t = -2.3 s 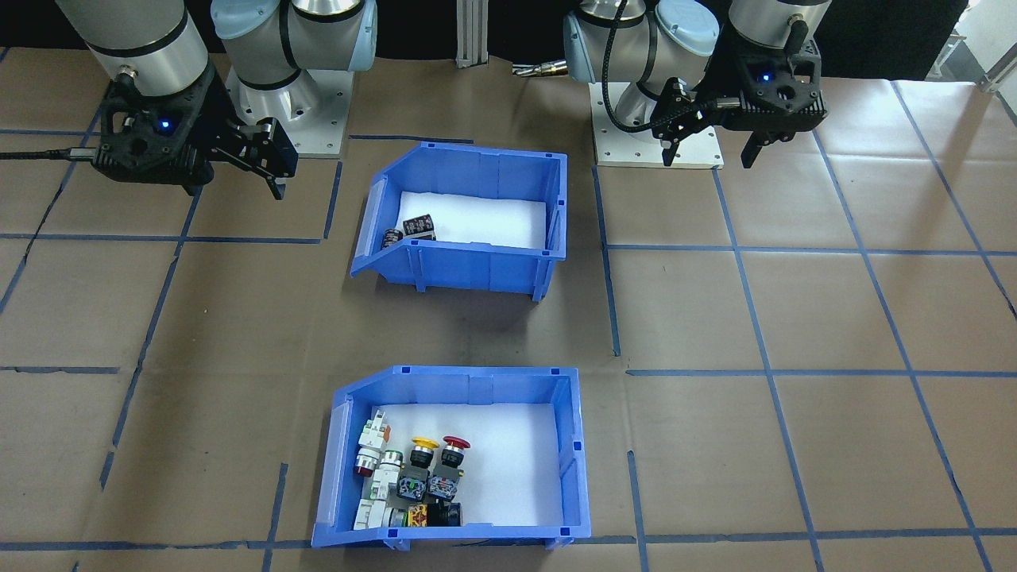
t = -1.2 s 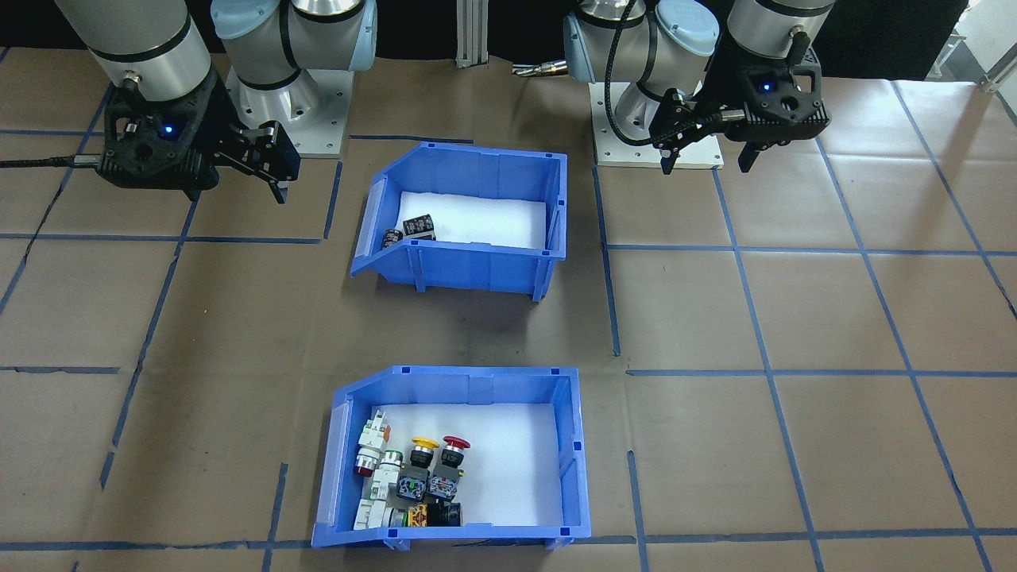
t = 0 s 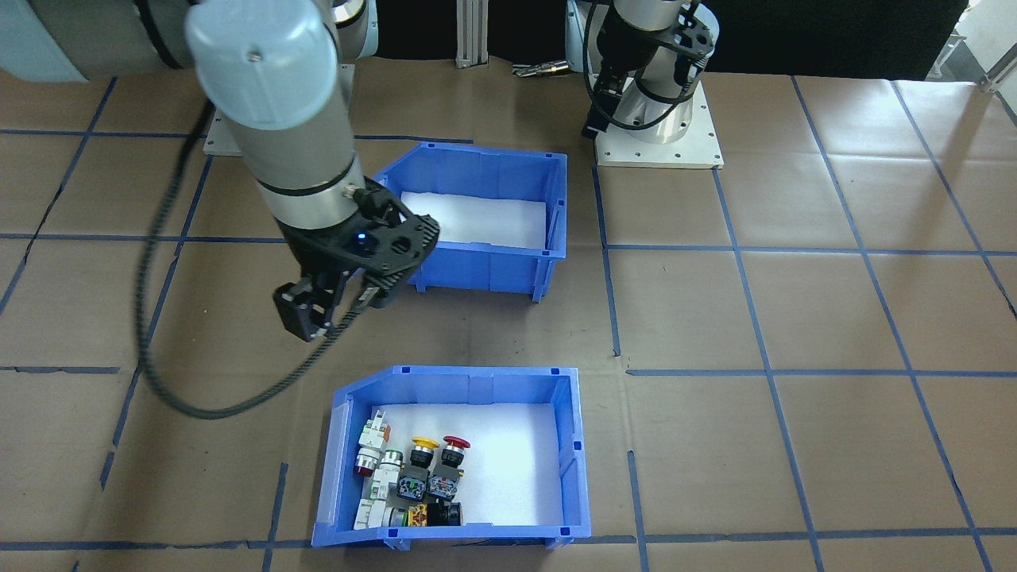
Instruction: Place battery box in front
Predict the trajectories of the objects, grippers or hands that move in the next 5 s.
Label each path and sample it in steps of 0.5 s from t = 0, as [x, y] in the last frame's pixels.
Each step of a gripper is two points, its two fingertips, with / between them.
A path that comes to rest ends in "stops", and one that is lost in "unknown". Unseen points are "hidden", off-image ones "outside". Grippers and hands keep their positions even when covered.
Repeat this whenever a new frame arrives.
blue bin with black batteries: [466, 221] [466, 221] [466, 221] [466, 221] [466, 221] [466, 223] [468, 226] [473, 232] [504, 258] [500, 320] [485, 394]
blue bin with push buttons: [454, 456] [454, 456] [454, 456] [454, 456] [454, 456] [430, 459] [390, 464] [333, 463] [163, 420] [120, 385] [116, 351]
robot's left gripper: [601, 93]/[590, 136] [543, 89]/[539, 131] [520, 109]/[520, 150] [504, 132]/[504, 171] [497, 134]/[495, 174] [491, 150]/[489, 181] [491, 172]/[491, 172] [489, 177]/[489, 177] [519, 200]/[519, 200] [525, 243]/[525, 243] [504, 328]/[504, 328]
robot's right gripper: [381, 272]/[328, 331] [462, 300]/[441, 364] [499, 317]/[494, 378] [497, 338]/[495, 398] [497, 365]/[496, 407] [487, 390]/[487, 390] [473, 395]/[473, 395] [367, 385]/[367, 385] [181, 343]/[181, 343] [119, 296]/[119, 296] [138, 278]/[138, 278]

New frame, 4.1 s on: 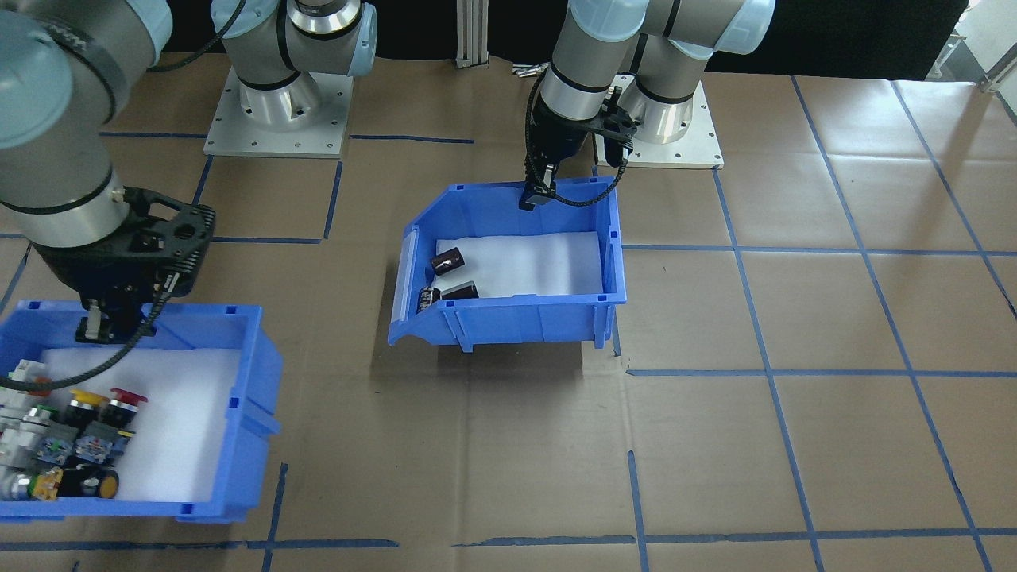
blue bin with black batteries: [512, 264] [496, 338] [481, 411] [481, 441] [484, 459] [486, 472] stops
blue bin with push buttons: [122, 410] [119, 377] [115, 343] [146, 313] [185, 283] [233, 260] [298, 248] [348, 250] [393, 259] [408, 261] [413, 262]
robot's left gripper: [525, 208]/[525, 208] [523, 260]/[523, 260] [497, 343]/[497, 344] [484, 370]/[486, 414] [493, 380]/[497, 429] [536, 337]/[526, 403] [639, 275]/[590, 321] [704, 217]/[627, 232] [713, 183]/[631, 179] stops
robot's right gripper: [151, 329]/[151, 329] [122, 290]/[122, 290] [140, 274]/[140, 274] [154, 254]/[154, 254] [199, 218]/[199, 218] [261, 203]/[261, 203] [322, 190]/[322, 190] [367, 189]/[367, 189] [414, 201]/[414, 201] [435, 202]/[434, 206] [438, 181]/[436, 219]

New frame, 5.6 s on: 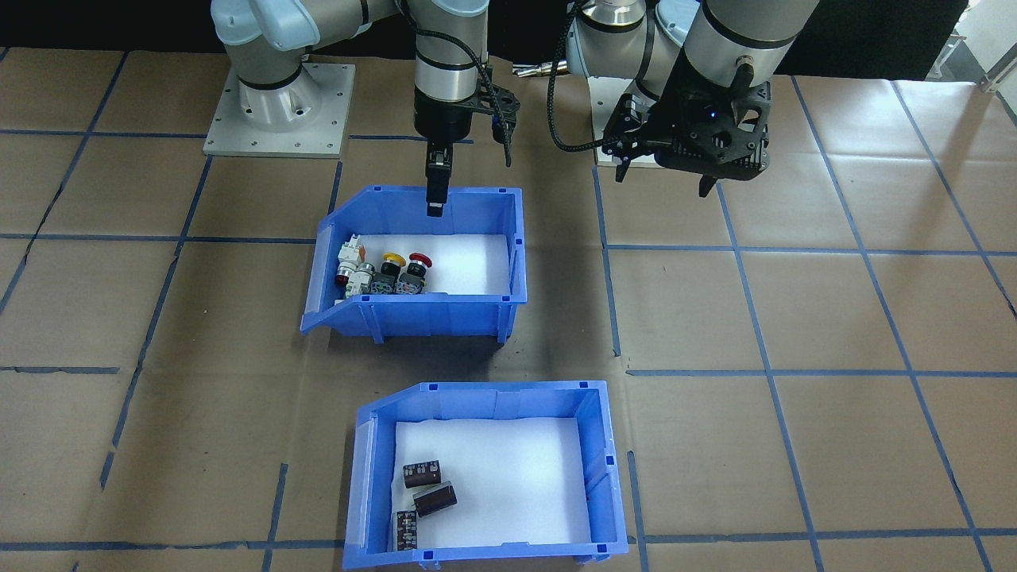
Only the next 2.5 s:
robot's left gripper: [701, 190]/[623, 176] [711, 185]/[633, 171] [711, 189]/[634, 174] [718, 191]/[643, 178] stops
robot's right gripper: [438, 174]/[435, 212] [400, 161]/[381, 201] [326, 179]/[265, 214] [259, 188]/[168, 210] [258, 215]/[171, 217] [263, 234]/[181, 231]

